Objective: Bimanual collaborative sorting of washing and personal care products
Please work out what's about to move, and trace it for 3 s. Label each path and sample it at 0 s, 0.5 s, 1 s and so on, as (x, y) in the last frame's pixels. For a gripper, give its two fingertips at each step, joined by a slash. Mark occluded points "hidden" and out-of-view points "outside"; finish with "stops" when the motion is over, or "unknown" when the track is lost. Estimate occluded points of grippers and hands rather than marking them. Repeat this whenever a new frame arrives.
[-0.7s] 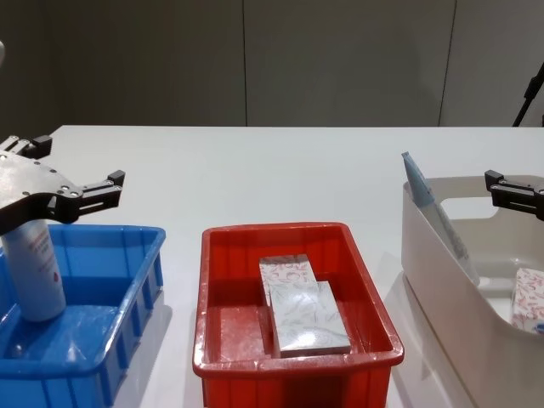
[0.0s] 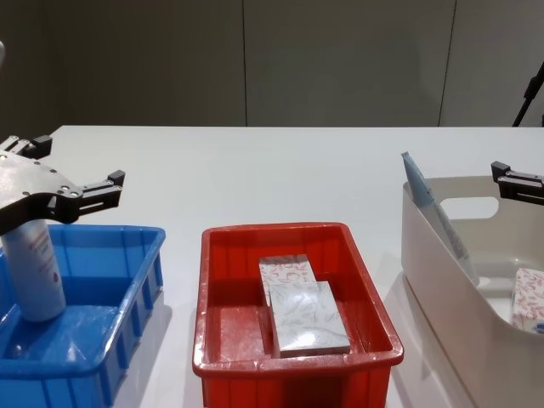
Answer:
right gripper: (496, 167)/(542, 137) (515, 169)/(542, 139) (526, 170)/(542, 141) stops

